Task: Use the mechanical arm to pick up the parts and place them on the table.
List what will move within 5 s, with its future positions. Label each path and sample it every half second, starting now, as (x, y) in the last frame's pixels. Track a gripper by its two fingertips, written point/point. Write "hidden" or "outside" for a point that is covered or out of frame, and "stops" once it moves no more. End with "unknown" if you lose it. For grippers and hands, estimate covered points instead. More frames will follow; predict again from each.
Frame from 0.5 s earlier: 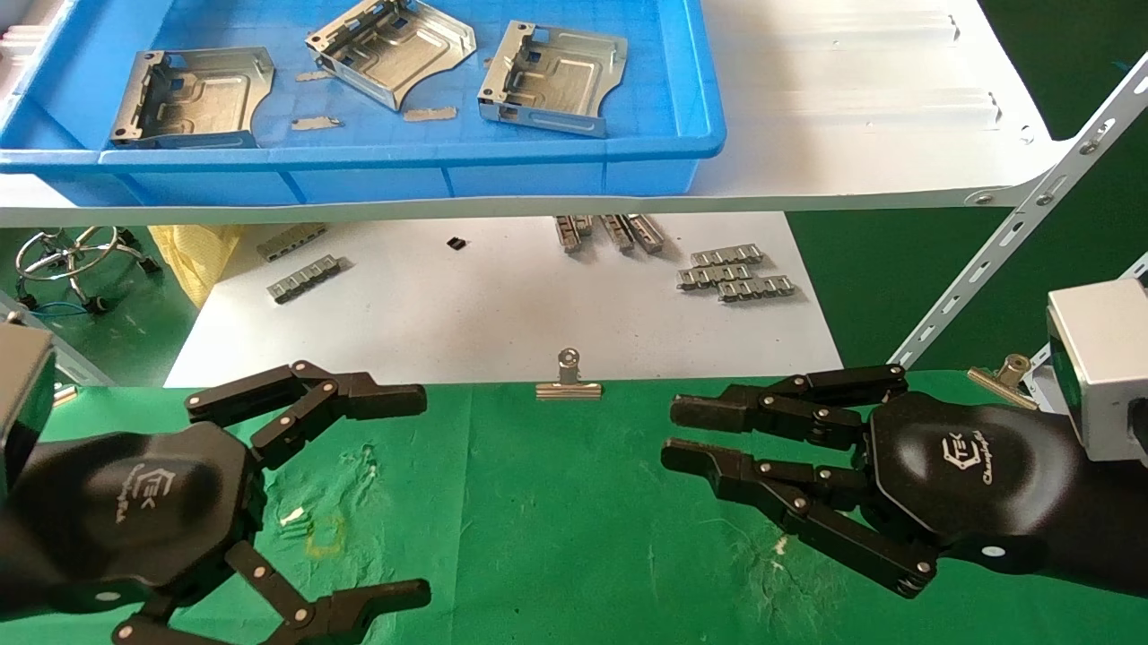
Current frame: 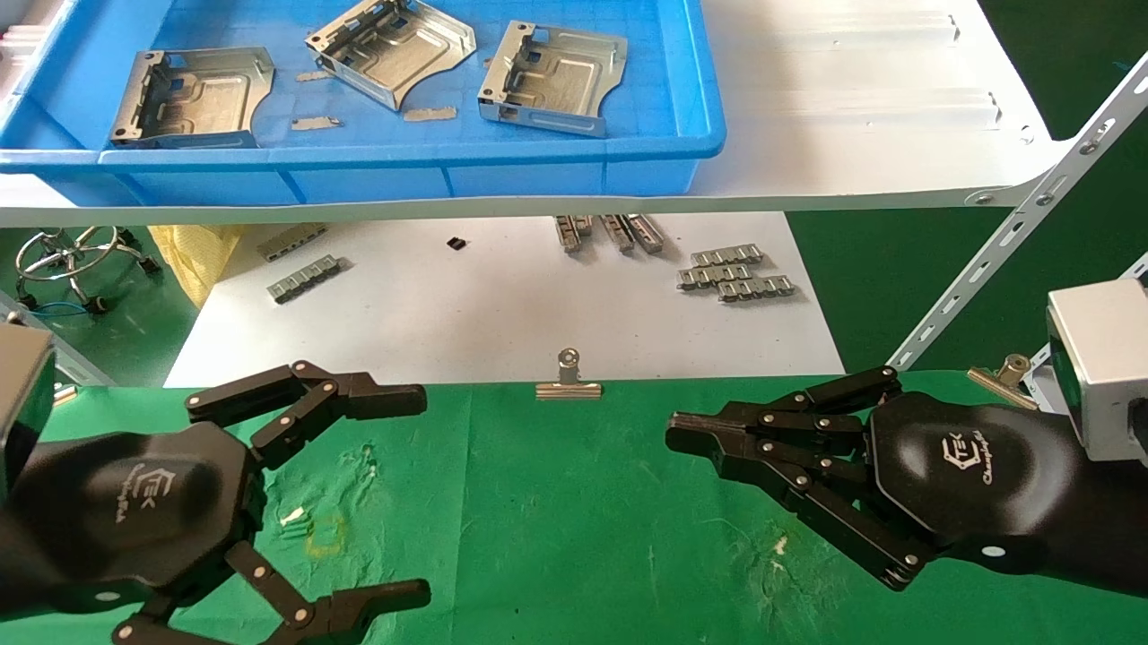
stamped metal bracket: (391, 48) (391, 48) (391, 48) (391, 48) (391, 48) (392, 32) (406, 15) (418, 71) (385, 273) (340, 489) (320, 523)
robot's left gripper: (431, 554)/(424, 397) (437, 242)/(401, 130) outside (377, 19)/outside (378, 24)/outside (371, 21)/(349, 4) outside outside (375, 204)/(373, 187) (345, 447)/(347, 434) (326, 473)/(328, 460)
robot's right gripper: (730, 436)/(730, 425) (730, 434)/(730, 428) (730, 434)/(730, 428) (730, 435)/(730, 427) (730, 447)/(733, 416) (739, 476)/(745, 394) (752, 498)/(758, 381) stops

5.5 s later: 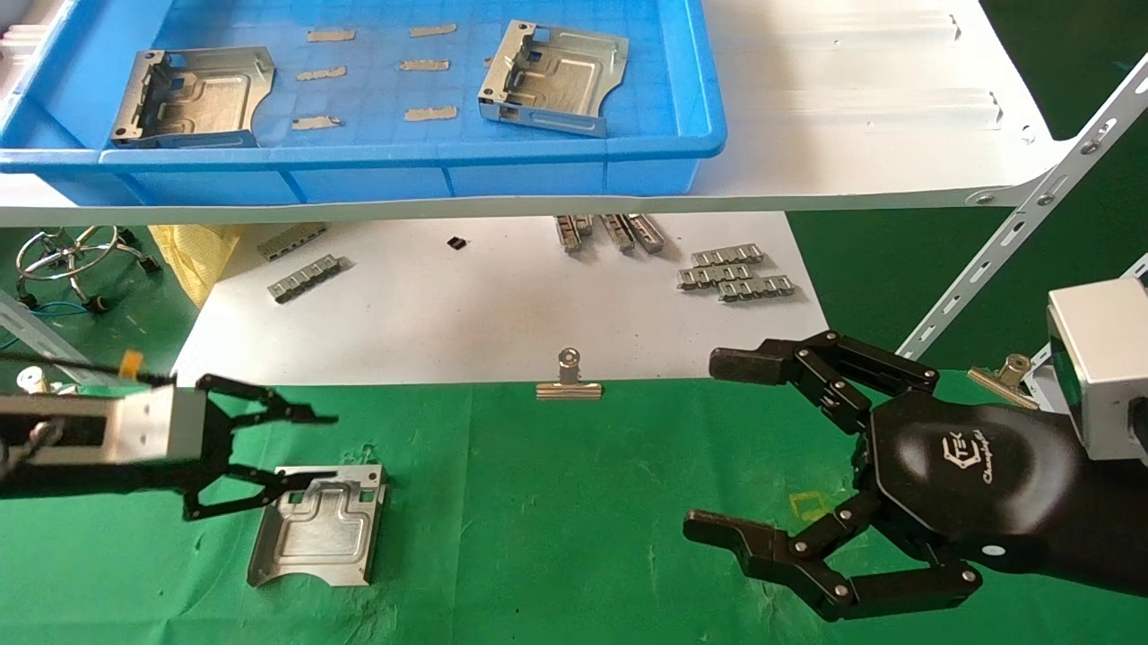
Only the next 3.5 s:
robot's left gripper: (335, 457)/(335, 430) (342, 459)/(335, 401) (364, 463)/(352, 382) (395, 459)/(379, 366) (415, 469)/(399, 362) (427, 518)/(417, 382) (432, 574)/(427, 410) (431, 563)/(425, 404)

